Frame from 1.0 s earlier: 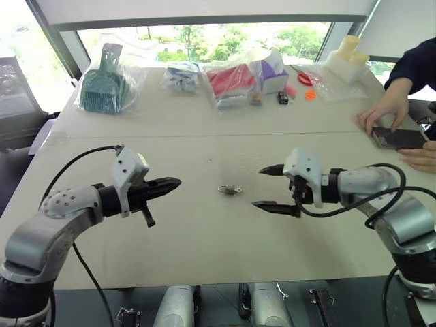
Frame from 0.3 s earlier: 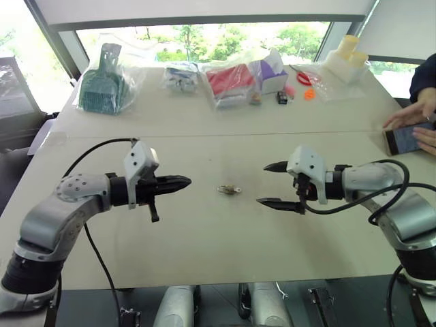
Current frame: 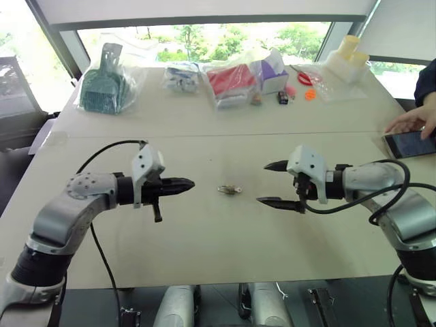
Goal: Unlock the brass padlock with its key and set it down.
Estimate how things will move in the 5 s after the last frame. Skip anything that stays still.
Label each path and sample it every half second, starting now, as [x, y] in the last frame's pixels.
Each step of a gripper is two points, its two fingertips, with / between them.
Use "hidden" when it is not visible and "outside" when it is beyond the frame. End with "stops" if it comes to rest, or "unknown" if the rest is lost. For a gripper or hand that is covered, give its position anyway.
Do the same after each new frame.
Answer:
brass padlock: [228, 190] [228, 190] [228, 190] [230, 190] [217, 173] [211, 167] stops
small silver key: [238, 190] [238, 190] [238, 190] [241, 191] [228, 173] [223, 166] stops
left gripper: [194, 183]/[194, 185] [217, 177]/[221, 206] [228, 176]/[229, 203] [234, 184]/[236, 196] [221, 169]/[223, 178] [215, 161]/[217, 171] [214, 159]/[215, 169] [217, 161]/[217, 171] [214, 161]/[215, 171] [213, 158]/[214, 172] [214, 153]/[216, 176]
right gripper: [264, 168]/[256, 198] [266, 163]/[256, 196] [272, 170]/[260, 201] [274, 169]/[260, 200] [257, 155]/[245, 188] [228, 149]/[222, 173] [219, 158]/[219, 165] [221, 165]/[221, 167] [219, 156]/[222, 177] [215, 154]/[218, 176] [210, 158]/[213, 170]

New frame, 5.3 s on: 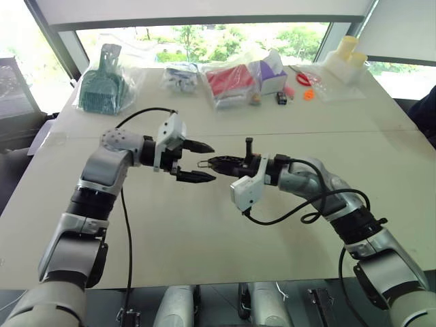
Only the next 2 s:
small silver key: [221, 164] [223, 164] [223, 164] [224, 166] [228, 171]
left gripper: [215, 151]/[217, 178] [206, 158]/[206, 165] [206, 167]/[206, 169] [203, 168]/[203, 170] [198, 174]/[198, 176]
right gripper: [208, 161]/[209, 166] [210, 160]/[211, 166] [210, 160]/[212, 166] [211, 162]/[212, 169] [215, 167]/[215, 174]

